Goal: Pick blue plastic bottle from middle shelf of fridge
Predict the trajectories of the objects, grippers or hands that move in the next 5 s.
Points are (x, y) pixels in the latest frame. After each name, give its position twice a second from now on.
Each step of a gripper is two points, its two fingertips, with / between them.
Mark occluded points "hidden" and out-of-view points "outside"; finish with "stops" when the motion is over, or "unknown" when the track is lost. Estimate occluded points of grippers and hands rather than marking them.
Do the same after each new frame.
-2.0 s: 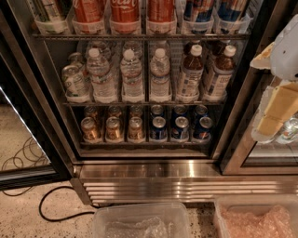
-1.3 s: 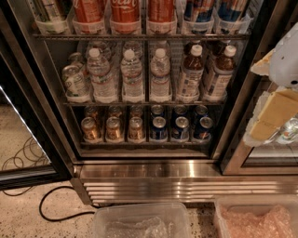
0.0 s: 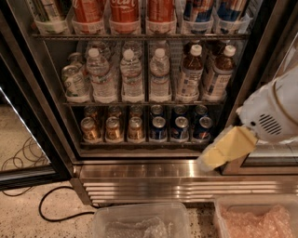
robot gripper: (201, 166)/(237, 111) (188, 168)/(234, 127) (176, 169)/(230, 144) (169, 170)/(228, 145) (162, 172)/(226, 147) (161, 158)/(226, 137) (168, 139)/(231, 124) (171, 135)/(232, 123) (173, 131)/(233, 122) (170, 125)/(230, 117) (167, 119)/(226, 113)

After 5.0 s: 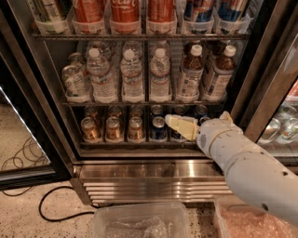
robot gripper: (167, 119)/(226, 113) (166, 115)/(221, 112) (171, 110)/(224, 108) (178, 105)/(228, 103) (187, 102)/(227, 99) (187, 98)/(227, 96) (190, 93)/(224, 92) (194, 92)/(228, 91) (198, 90)/(229, 89) (203, 87)/(230, 86) (204, 84)/(230, 85)

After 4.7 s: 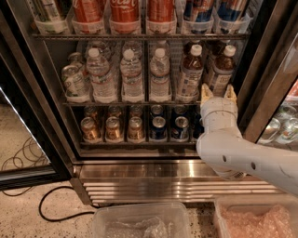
tea bottle with blue label and white cap: (219, 75) (219, 75) (220, 75) (221, 75) (221, 75) (221, 74) (220, 75) (219, 75) (220, 75) (222, 73) (224, 72)
robot gripper: (204, 86)/(230, 86) (204, 84)/(230, 84) (205, 83)/(230, 83) (206, 83)/(231, 83) (206, 82)/(231, 82) (206, 81)/(231, 82) (205, 82)/(231, 82) (205, 82)/(230, 82) (206, 81)/(231, 81) (207, 79)/(233, 79) (208, 76)/(235, 78)

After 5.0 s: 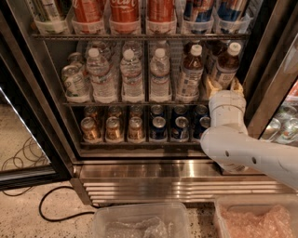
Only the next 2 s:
tea bottle with blue label and white cap: (224, 72) (226, 68) (229, 65) (231, 63) (232, 62)
robot gripper: (208, 76)/(235, 78) (210, 74)/(238, 74) (211, 73)/(241, 73) (211, 73)/(242, 72) (211, 73)/(244, 71)

